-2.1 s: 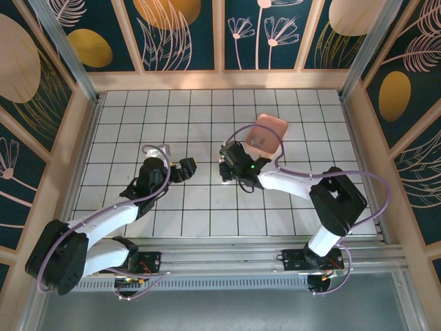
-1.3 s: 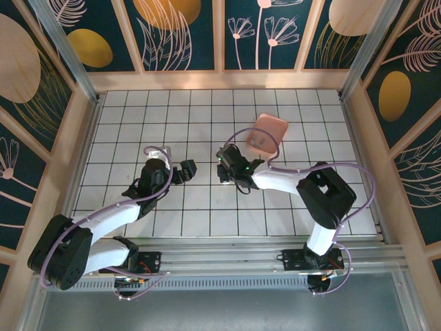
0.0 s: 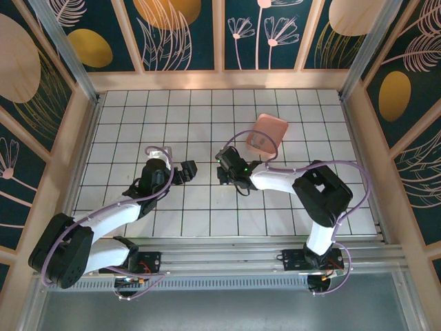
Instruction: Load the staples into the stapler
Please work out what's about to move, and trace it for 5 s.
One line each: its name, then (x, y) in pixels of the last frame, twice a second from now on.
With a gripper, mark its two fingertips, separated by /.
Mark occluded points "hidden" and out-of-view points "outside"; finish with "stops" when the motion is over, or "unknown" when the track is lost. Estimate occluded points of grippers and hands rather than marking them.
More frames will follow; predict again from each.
robot's left gripper: (173, 165)/(193, 162) (173, 165)/(193, 162) (173, 165)/(193, 163) (175, 159)/(195, 157) (196, 146)/(214, 146) (216, 148)/(230, 151) (229, 157)/(238, 163) (232, 169)/(239, 176) (214, 156)/(226, 161) (198, 151)/(212, 153) (182, 152)/(199, 150)
robot's right gripper: (223, 173)/(226, 172) (223, 173)/(226, 173) (221, 175)/(227, 173) (223, 165)/(231, 164) (248, 152)/(256, 153) (249, 170)/(257, 173) (247, 175)/(254, 178) (244, 173)/(251, 176) (233, 165)/(240, 169) (225, 180)/(230, 182) (224, 173)/(234, 176)

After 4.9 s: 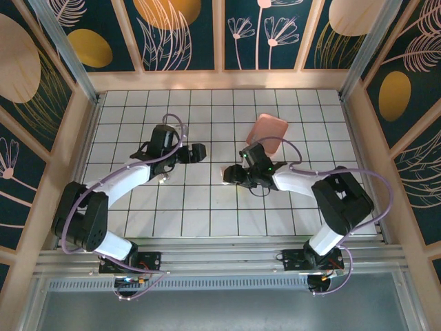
white mini stapler: (163, 177) (163, 177) hidden hidden hidden (186, 157) (193, 157) (210, 159) (218, 167) stops
robot's left gripper: (187, 151)/(204, 150) (156, 168)/(176, 162) (156, 179)/(170, 176) (159, 178)/(167, 176) (173, 164)/(180, 164) (184, 163)/(189, 167) (186, 162)/(191, 168) (187, 155)/(196, 167) (208, 161)/(209, 177) (214, 169)/(214, 180) (218, 168)/(218, 172)
robot's right gripper: (225, 177)/(235, 180) (223, 164)/(233, 166) (224, 163)/(234, 165) (225, 163)/(235, 165) (210, 154)/(219, 156) (192, 149)/(199, 153) (187, 155)/(192, 157) (208, 156)/(211, 156) (220, 164)/(221, 160) (219, 169)/(220, 164) (219, 169)/(219, 163)

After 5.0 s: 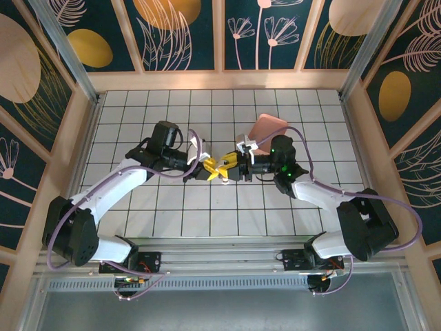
white mini stapler: (219, 169) (222, 161) (224, 155) (224, 153) (223, 150) (224, 144) (226, 144) (225, 149) (224, 154) stops
robot's left gripper: (218, 168)/(218, 172) (220, 162)/(220, 165) (220, 155)/(221, 157) (219, 156)/(220, 158) (218, 151)/(219, 153) (216, 148)/(217, 150) (217, 153)/(218, 155) (218, 154)/(219, 156) (218, 163)/(219, 163) stops
robot's right gripper: (219, 169)/(219, 164) (228, 165)/(231, 155) (224, 165)/(228, 157) (237, 146)/(244, 139) (224, 161)/(232, 150) (229, 150)/(236, 144) (244, 134)/(252, 129) (245, 138)/(256, 129) (224, 155)/(230, 139) (225, 157)/(229, 143) (230, 159)/(232, 147)

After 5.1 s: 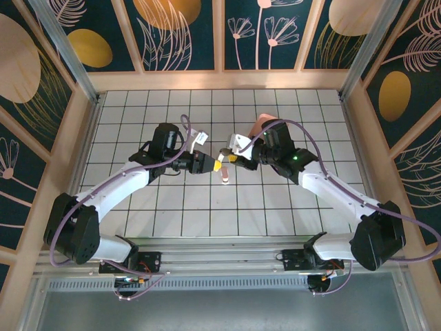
white mini stapler: (224, 154) (223, 152) (221, 167) (222, 163) (225, 160) (232, 160) (239, 162) (245, 174) stops
robot's left gripper: (218, 164)/(219, 164) (217, 160)/(220, 162) (211, 146)/(220, 156) (213, 157)/(217, 168) (218, 156)/(220, 163) (222, 154)/(222, 155) (240, 155)/(240, 156) (244, 165)/(245, 166) (245, 167)/(246, 168) (244, 160)/(248, 171) (223, 135)/(235, 147)
robot's right gripper: (229, 156)/(231, 147) (229, 154)/(230, 149) (230, 171)/(232, 169) (230, 168)/(232, 168) (228, 168)/(229, 167) (229, 168)/(231, 167) (261, 156)/(267, 158) (272, 160)/(278, 165) (272, 161)/(278, 165) (272, 162)/(278, 166) (268, 147)/(277, 152)

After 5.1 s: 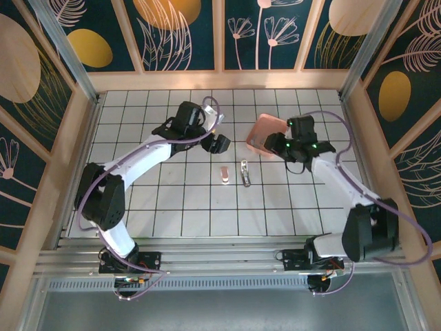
strip of staples: (262, 141) (262, 141) (262, 141) (262, 141) (262, 140) (263, 138) (264, 136) (264, 148) (265, 180) (269, 202) (269, 202)
robot's left gripper: (215, 131)/(229, 142) (195, 120)/(214, 125) (192, 125)/(210, 129) (192, 128)/(210, 132) (192, 128)/(210, 132) (193, 128)/(210, 132) (192, 128)/(210, 131) (181, 131)/(200, 133) (162, 155)/(184, 153) (157, 161)/(179, 157) (158, 162)/(180, 158)
robot's right gripper: (267, 144)/(276, 148) (260, 128)/(268, 133) (259, 134)/(266, 138) (261, 134)/(267, 138) (260, 137)/(264, 140) (261, 139)/(265, 142) (263, 138)/(265, 140) (265, 133)/(268, 134) (266, 181)/(269, 182) (268, 200)/(271, 201) (263, 188)/(271, 190)

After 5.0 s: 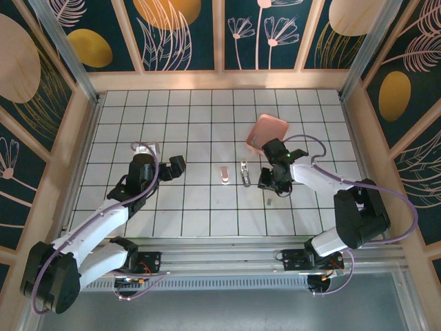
strip of staples: (269, 202) (269, 202) (269, 202) (269, 202) (269, 202) (268, 202) (266, 199) (256, 179) hidden hidden hidden
robot's right gripper: (263, 187)/(271, 190) (265, 196)/(273, 197) (267, 200)/(273, 201) (267, 199)/(272, 200) (266, 199)/(271, 200) (266, 200)/(271, 200) (266, 198)/(270, 199) (256, 174)/(260, 175) (244, 169)/(247, 169) (244, 173)/(248, 172) (245, 175)/(248, 174)

